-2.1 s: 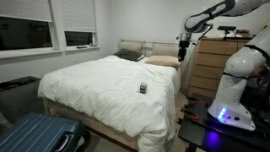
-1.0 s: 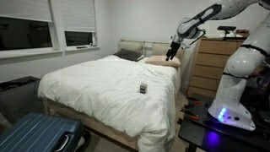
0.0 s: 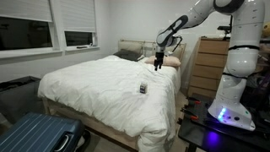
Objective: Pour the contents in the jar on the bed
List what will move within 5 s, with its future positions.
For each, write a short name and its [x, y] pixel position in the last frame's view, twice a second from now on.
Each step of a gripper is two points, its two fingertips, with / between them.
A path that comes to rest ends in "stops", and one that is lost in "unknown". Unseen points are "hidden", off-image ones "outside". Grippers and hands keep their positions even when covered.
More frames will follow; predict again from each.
clear jar with dark label: [143, 88] [143, 88] [143, 88] [143, 88] [143, 88] [143, 88] [143, 88] [143, 88] [144, 88] [143, 87] [141, 81]
small brown snack pieces: [144, 90] [144, 90] [144, 90] [144, 90] [144, 90] [144, 90] [144, 90] [144, 90] [144, 90] [143, 89] [141, 83]
gripper: [160, 69]/[156, 71] [157, 69]/[154, 70] [150, 71]/[147, 73] [146, 75]/[143, 78] [144, 78]/[141, 81] [145, 80]/[142, 83] [144, 82]/[141, 85] [145, 83]/[142, 85] [146, 83]/[143, 86] [146, 84]/[144, 86] [143, 78]/[140, 80]

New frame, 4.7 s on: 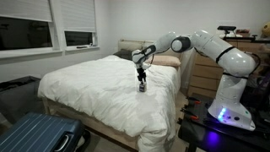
clear jar with dark label: [143, 86] [139, 77] [138, 70] [137, 64] [136, 58] [137, 43] [137, 28] [138, 21] [138, 23] [137, 15] [135, 3]
small brown snack pieces: [143, 88] [139, 78] [137, 71] [136, 65] [135, 59] [136, 44] [137, 28] [138, 22] [138, 24] [137, 16] [135, 4]
gripper: [145, 82]/[143, 84] [142, 74]/[139, 76] [141, 67]/[138, 69] [141, 61]/[138, 63] [143, 56]/[140, 58] [143, 41]/[140, 44] [144, 27]/[140, 29] [145, 20]/[141, 21] [145, 24]/[141, 25] [145, 23]/[141, 24] [143, 1]/[138, 3]

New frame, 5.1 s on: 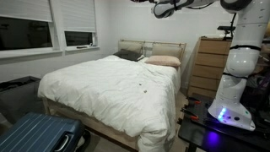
small brown snack pieces: [135, 0] hidden hidden [143, 22] [143, 49] [142, 75] [142, 87] stops

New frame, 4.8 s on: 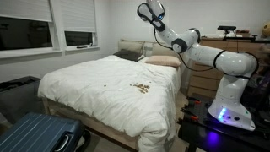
clear jar with dark label: hidden hidden hidden hidden hidden hidden hidden [133, 0] [131, 10] [129, 25] [128, 38]
gripper: outside outside outside outside outside outside outside outside [134, 18]/[129, 18] [134, 30]/[130, 29] [133, 41]/[129, 41]

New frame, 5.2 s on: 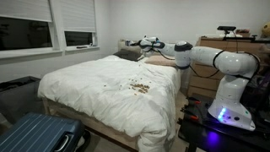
clear jar with dark label: [129, 43] [131, 45] [134, 42] [139, 40] [143, 42] [142, 50] [139, 58] [136, 65] [132, 71] [129, 77] [128, 83]
gripper: [134, 44]/[131, 45] [137, 45]/[134, 46] [138, 40]/[135, 42] [143, 34]/[141, 35] [147, 38]/[145, 38] [146, 46]/[143, 46] [142, 54]/[140, 54] [137, 61]/[135, 61] [132, 66]/[130, 67] [131, 72]/[129, 74] [129, 78]/[128, 80]

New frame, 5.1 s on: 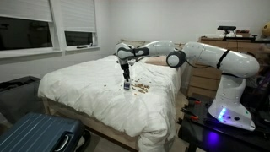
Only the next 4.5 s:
clear jar with dark label: [127, 84] [127, 88] [128, 90] [130, 90] [132, 89] [137, 84] [141, 80] [144, 77] [146, 80] [150, 86]
gripper: [129, 79]/[128, 82] [128, 83]/[127, 86] [130, 84]/[129, 87] [134, 85]/[132, 88] [137, 85]/[135, 87] [141, 79]/[139, 81] [147, 74]/[145, 75] [147, 73]/[145, 74] [149, 76]/[147, 77] [153, 81]/[151, 82]

